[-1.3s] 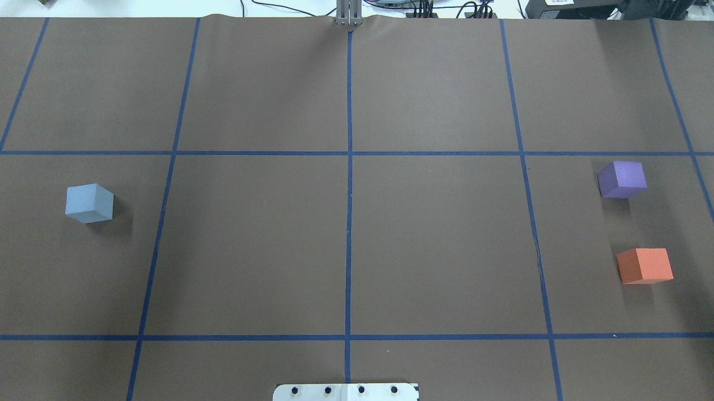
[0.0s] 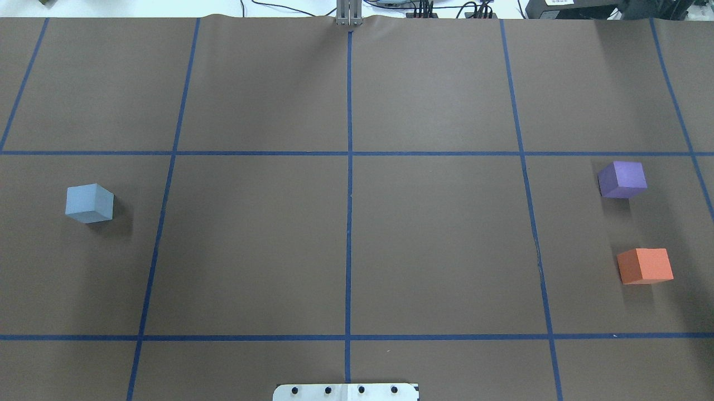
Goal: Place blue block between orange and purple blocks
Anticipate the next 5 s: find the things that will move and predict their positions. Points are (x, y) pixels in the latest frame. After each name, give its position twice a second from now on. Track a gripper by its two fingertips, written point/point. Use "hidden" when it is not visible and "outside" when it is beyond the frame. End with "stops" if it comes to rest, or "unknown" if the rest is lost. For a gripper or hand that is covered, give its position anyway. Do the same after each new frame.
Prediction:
light blue block: (89, 204) (89, 204) (89, 204) (90, 204) (97, 201) (122, 187) (188, 177) (285, 200) (340, 214) (348, 218) (351, 219)
robot's left gripper: outside outside/(9, 166) (33, 200)/(77, 197) (58, 211)/(100, 209) (79, 211)/(114, 211) (107, 200)/(131, 200) (183, 184)/(209, 184) (289, 212)/(315, 211) (336, 226)/(361, 225) (330, 223)/(371, 221) (283, 185)/(329, 188)

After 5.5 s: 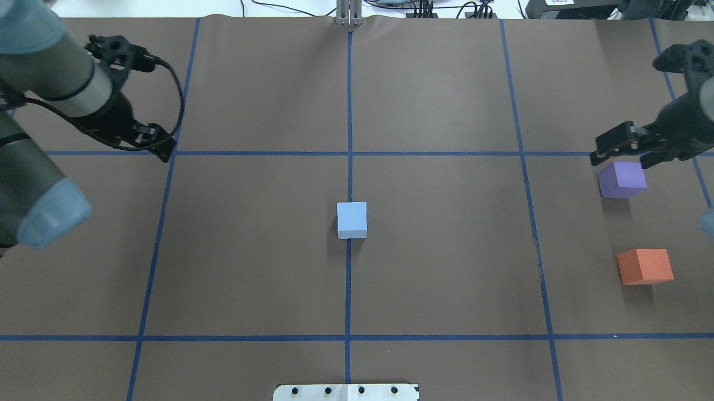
light blue block: (351, 219) (351, 219) (351, 219) (351, 219) (351, 219) (358, 214) (403, 187) (513, 164) (574, 174) (615, 193) (637, 210)
robot's left gripper: (121, 144)/(167, 158) outside outside outside outside outside outside stops
robot's right gripper: (592, 162)/(639, 164) (439, 192)/(486, 197) (361, 208)/(406, 211) (336, 217)/(379, 218) (334, 228)/(375, 226) (341, 228)/(366, 227) (386, 197)/(411, 198) (494, 171)/(521, 171) (601, 183)/(627, 182) (638, 206)/(664, 208) (620, 217)/(645, 220)

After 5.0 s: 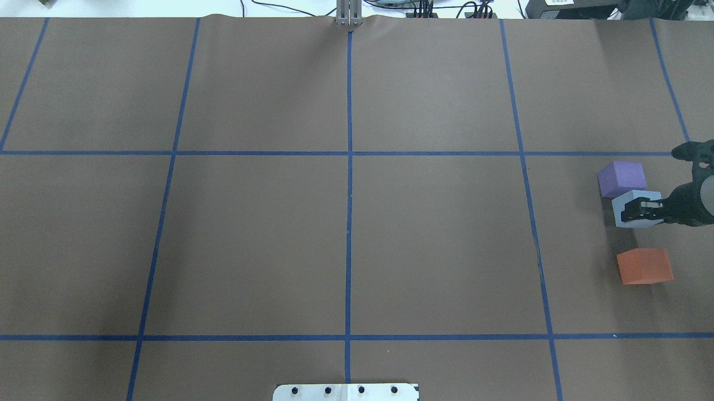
light blue block: (637, 209) (628, 217) stops
robot's right gripper: (621, 217)/(645, 219) (613, 224)/(639, 226) (623, 216)/(662, 216) outside outside outside outside outside outside stops

